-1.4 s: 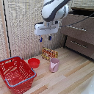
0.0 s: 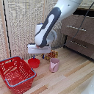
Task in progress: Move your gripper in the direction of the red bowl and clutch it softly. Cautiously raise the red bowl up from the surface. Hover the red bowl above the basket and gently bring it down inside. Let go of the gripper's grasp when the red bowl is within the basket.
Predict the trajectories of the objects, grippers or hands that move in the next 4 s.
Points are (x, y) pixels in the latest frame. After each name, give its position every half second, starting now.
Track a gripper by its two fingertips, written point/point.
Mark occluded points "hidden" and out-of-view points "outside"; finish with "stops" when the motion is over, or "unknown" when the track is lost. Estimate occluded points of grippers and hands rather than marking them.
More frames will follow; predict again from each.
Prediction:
red bowl: (34, 63) (34, 63) (33, 64) (33, 64) (33, 57) (32, 48) (27, 48) (20, 54) (14, 59)
gripper: (43, 58)/(35, 58) (44, 64)/(36, 64) (43, 66)/(37, 66) (40, 63)/(39, 63) (39, 57)/(39, 57) (39, 46)/(39, 46) (34, 39)/(34, 40) (27, 44)/(26, 44) (21, 56)/(20, 56)

